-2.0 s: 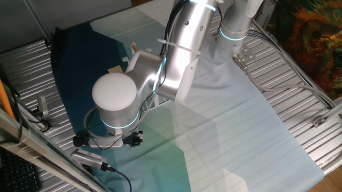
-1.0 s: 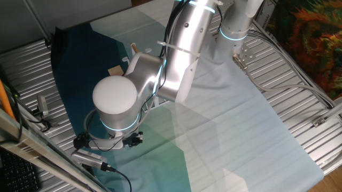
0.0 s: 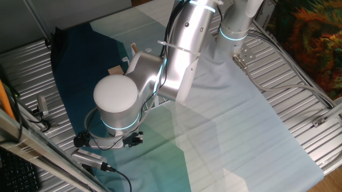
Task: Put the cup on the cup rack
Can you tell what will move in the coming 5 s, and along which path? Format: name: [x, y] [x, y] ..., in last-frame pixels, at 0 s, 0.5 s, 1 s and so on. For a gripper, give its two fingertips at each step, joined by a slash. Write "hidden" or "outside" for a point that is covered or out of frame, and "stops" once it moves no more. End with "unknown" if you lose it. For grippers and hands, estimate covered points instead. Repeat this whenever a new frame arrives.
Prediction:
clear plastic cup with handle: hidden hidden [137, 131] [138, 132] [139, 133] [140, 134] [142, 135] [139, 139] [138, 142] [137, 145] [136, 146]
gripper: [129, 145]/[125, 145] [129, 145]/[125, 145] [131, 143]/[127, 143] [133, 141]/[129, 141] [134, 141]/[130, 141] [137, 141]/[133, 141] [139, 140]/[135, 139] [136, 144]/[132, 143] [135, 146]/[131, 145] [134, 148]/[131, 148] [134, 149]/[130, 148]

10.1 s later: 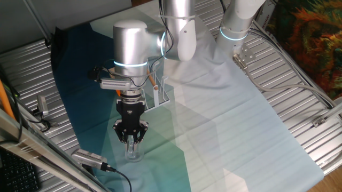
clear plastic cup with handle: [134, 149] [134, 145] [144, 141] [154, 137] stops
gripper: [134, 150]/[130, 149] [135, 150]/[128, 150] [138, 148]/[127, 148] [136, 150]/[125, 150] [141, 148]/[130, 147] [136, 146]/[130, 144] [137, 145]/[132, 143] [140, 143]/[135, 140] [144, 141]/[140, 138] stops

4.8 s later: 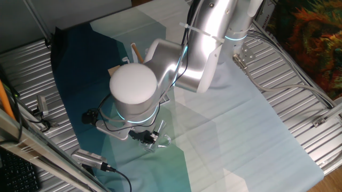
gripper: [144, 141]/[140, 138] [144, 142]/[139, 139] [144, 142]/[139, 139] [144, 142]/[139, 140] [152, 139]/[148, 136] [159, 140]/[155, 137] [161, 144]/[156, 141] [162, 146]/[158, 143] stops

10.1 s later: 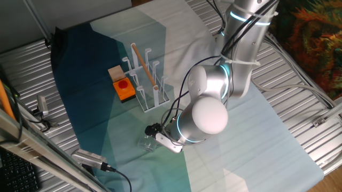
clear plastic cup with handle: [154, 137] [154, 137] [152, 136] [151, 136] [151, 136] [151, 136] [151, 136] [150, 135] [148, 134] [147, 133] [145, 132]

